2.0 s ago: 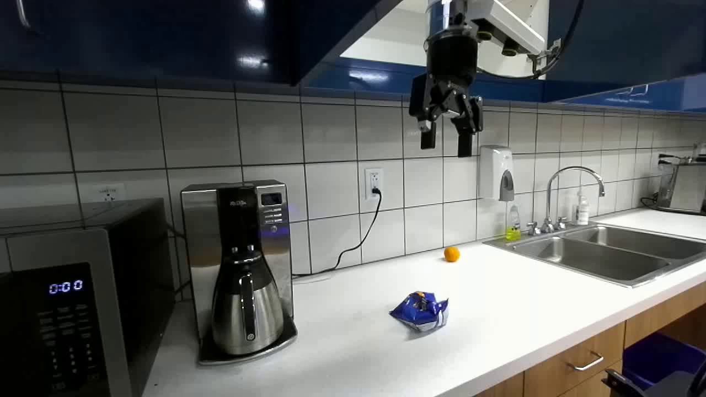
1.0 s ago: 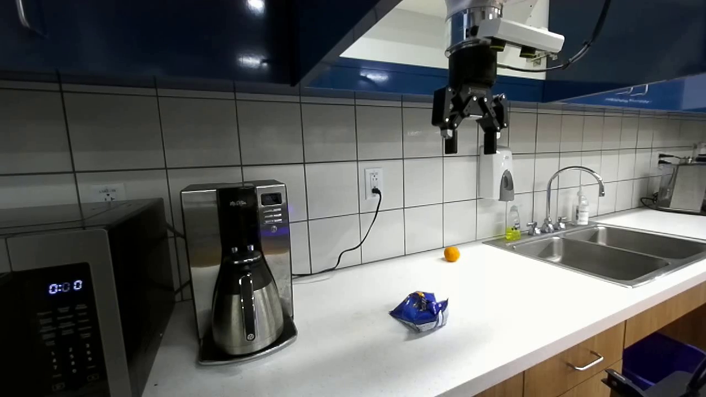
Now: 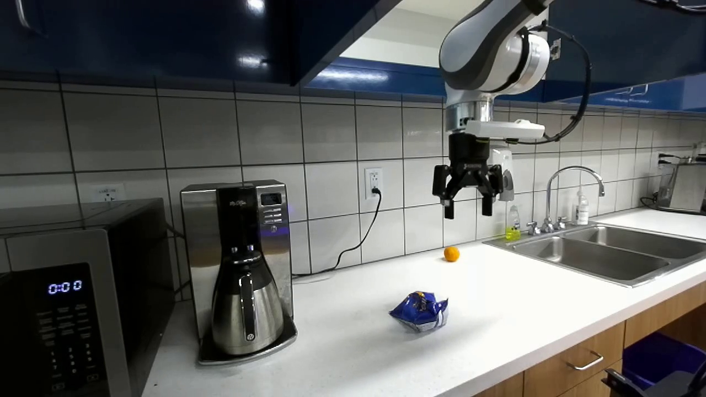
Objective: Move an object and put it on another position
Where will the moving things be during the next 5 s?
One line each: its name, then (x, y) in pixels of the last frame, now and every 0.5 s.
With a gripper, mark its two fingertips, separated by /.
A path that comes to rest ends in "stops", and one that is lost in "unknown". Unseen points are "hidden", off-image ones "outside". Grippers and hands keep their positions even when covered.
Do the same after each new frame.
gripper: (485, 215)/(452, 218) (472, 245)/(441, 250) (464, 270)/(435, 278) (452, 285)/(424, 294) (437, 288)/(410, 297) (431, 291)/(405, 301) (430, 293)/(403, 303) stops

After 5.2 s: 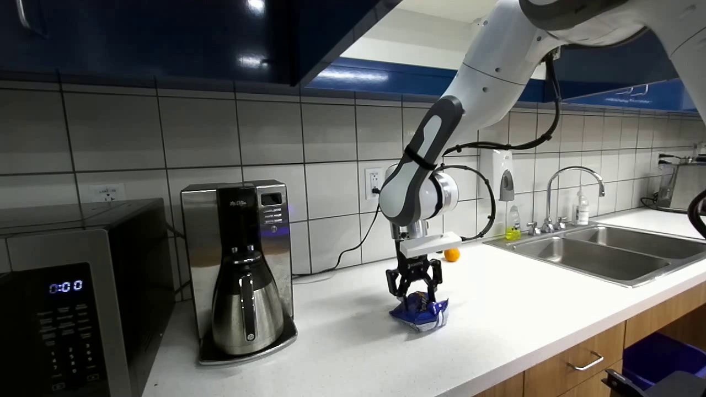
blue chip bag: (420, 311) (419, 309) (418, 306) (417, 304) (419, 293) (428, 277) (433, 235) (424, 164) (402, 84) (397, 29) (394, 23)
gripper: (431, 301)/(406, 310) (425, 308)/(417, 311) (420, 306)/(419, 307) (418, 300)/(417, 300) (418, 288)/(418, 288) (430, 276)/(429, 276) (437, 234)/(437, 234) (429, 158)/(428, 159) (404, 78)/(404, 78) (395, 18)/(394, 18) (396, 4)/(395, 4)

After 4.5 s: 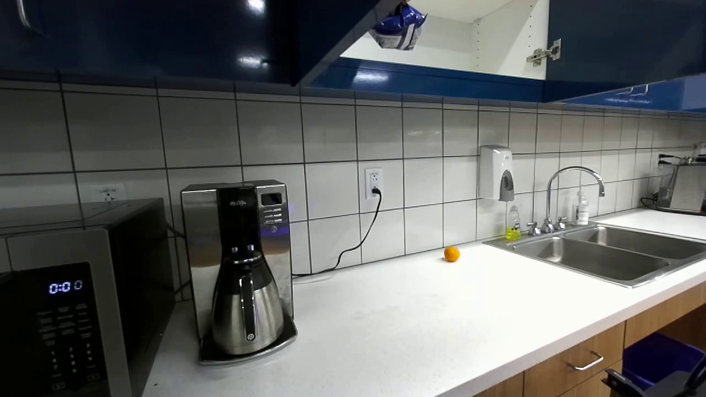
blue chip bag: (397, 25) (394, 23) (391, 20) (388, 30) (385, 41) (383, 47) (383, 50) stops
gripper: (395, 16)/(394, 15) (395, 4)/(395, 4) (390, 11)/(390, 11) (388, 26)/(387, 26) (384, 37)/(384, 37) (382, 43)/(382, 43) (381, 49)/(381, 49) (388, 48)/(375, 47) (394, 35)/(364, 32) (399, 15)/(367, 11) (416, 1)/outside

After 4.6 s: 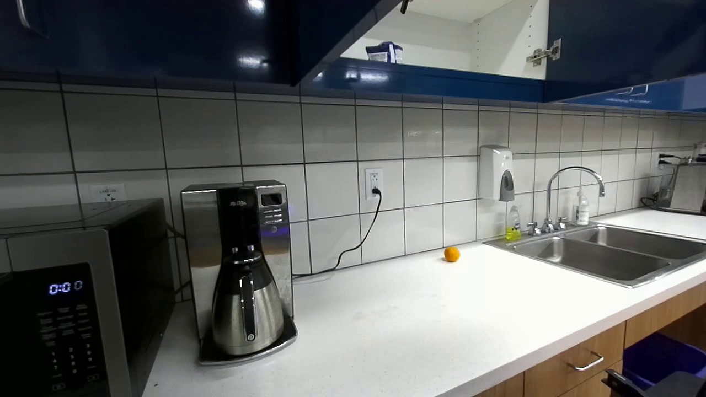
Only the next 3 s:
gripper: (401, 11)/(369, 6) (421, 1)/outside (446, 29)/(406, 22) (464, 76)/(424, 70) (480, 124)/(444, 120) (496, 151)/(462, 149) (504, 163)/(470, 163)

